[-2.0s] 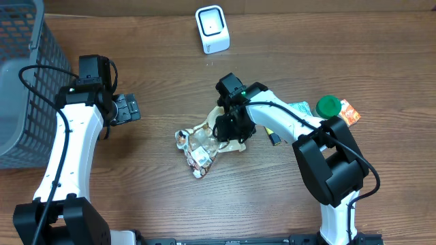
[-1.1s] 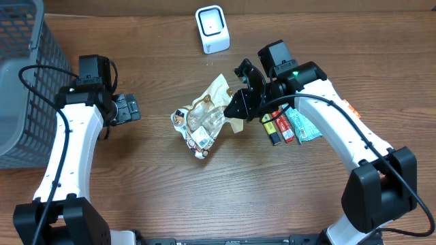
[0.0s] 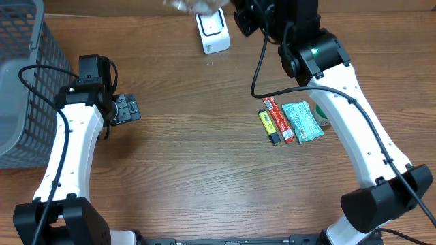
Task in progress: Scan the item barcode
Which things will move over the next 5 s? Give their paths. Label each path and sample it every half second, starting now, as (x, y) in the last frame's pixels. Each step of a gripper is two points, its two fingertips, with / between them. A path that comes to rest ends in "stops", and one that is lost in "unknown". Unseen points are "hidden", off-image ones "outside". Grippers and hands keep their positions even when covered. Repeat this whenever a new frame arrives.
beige and clear snack pouch: (196, 2) hidden hidden (201, 2) (209, 6) (202, 14) (230, 77) (248, 112) (251, 117) stops
robot's right gripper: outside outside outside (219, 5)/(224, 1) (214, 21)/(218, 17) (215, 20)/(221, 16) (250, 79)/(255, 75) (255, 113)/(282, 94) stops

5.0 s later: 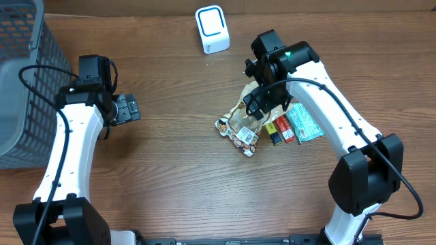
robot's left gripper: (95, 124)/(129, 114) (94, 123)/(128, 112) (58, 121)/(101, 104) (52, 137)/(97, 118) (76, 172)/(116, 156) (62, 146)/(106, 135) (86, 139)/(120, 131) (99, 145)/(130, 136) (104, 147)/(139, 142) (105, 147)/(141, 143) (108, 146)/(144, 143)

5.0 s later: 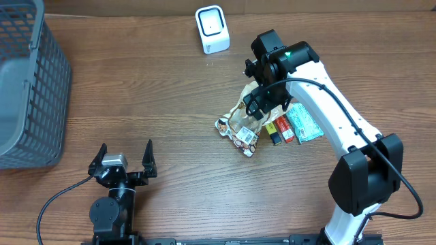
robot's right gripper: (255, 113)/(283, 95) (255, 113)/(283, 95) (268, 99)/(302, 77) (332, 126)/(387, 100) (348, 179)/(404, 166) (331, 149)/(387, 132) (306, 138)/(342, 127) (302, 141)/(336, 134) stops

